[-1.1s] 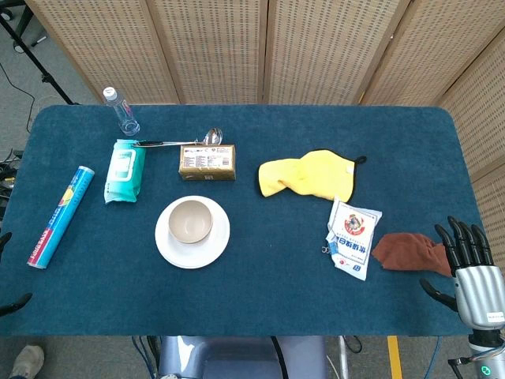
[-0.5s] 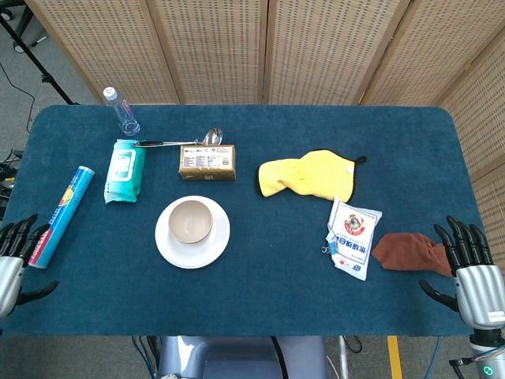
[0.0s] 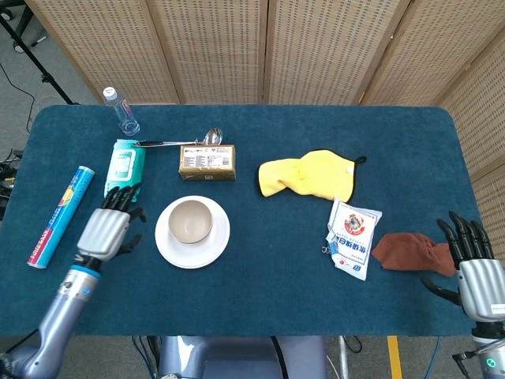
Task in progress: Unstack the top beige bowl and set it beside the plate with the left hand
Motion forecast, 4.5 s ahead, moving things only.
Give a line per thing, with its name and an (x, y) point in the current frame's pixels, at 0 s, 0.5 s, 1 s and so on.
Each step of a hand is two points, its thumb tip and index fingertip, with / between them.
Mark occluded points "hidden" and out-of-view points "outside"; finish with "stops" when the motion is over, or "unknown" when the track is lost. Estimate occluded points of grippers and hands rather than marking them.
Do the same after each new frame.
beige bowl: (190, 221) (190, 221) (187, 223) (189, 221) (193, 221) (197, 220) (185, 215) (148, 218) (123, 228) (124, 230)
left robot hand: (140, 235)/(144, 220) (178, 240)/(181, 230) (184, 246)/(188, 235) (182, 244)/(186, 234) (183, 243)/(186, 236) (184, 240)/(184, 237) (173, 238)/(174, 234) (137, 242)/(137, 238) (115, 252)/(115, 248) (117, 258)/(117, 228)

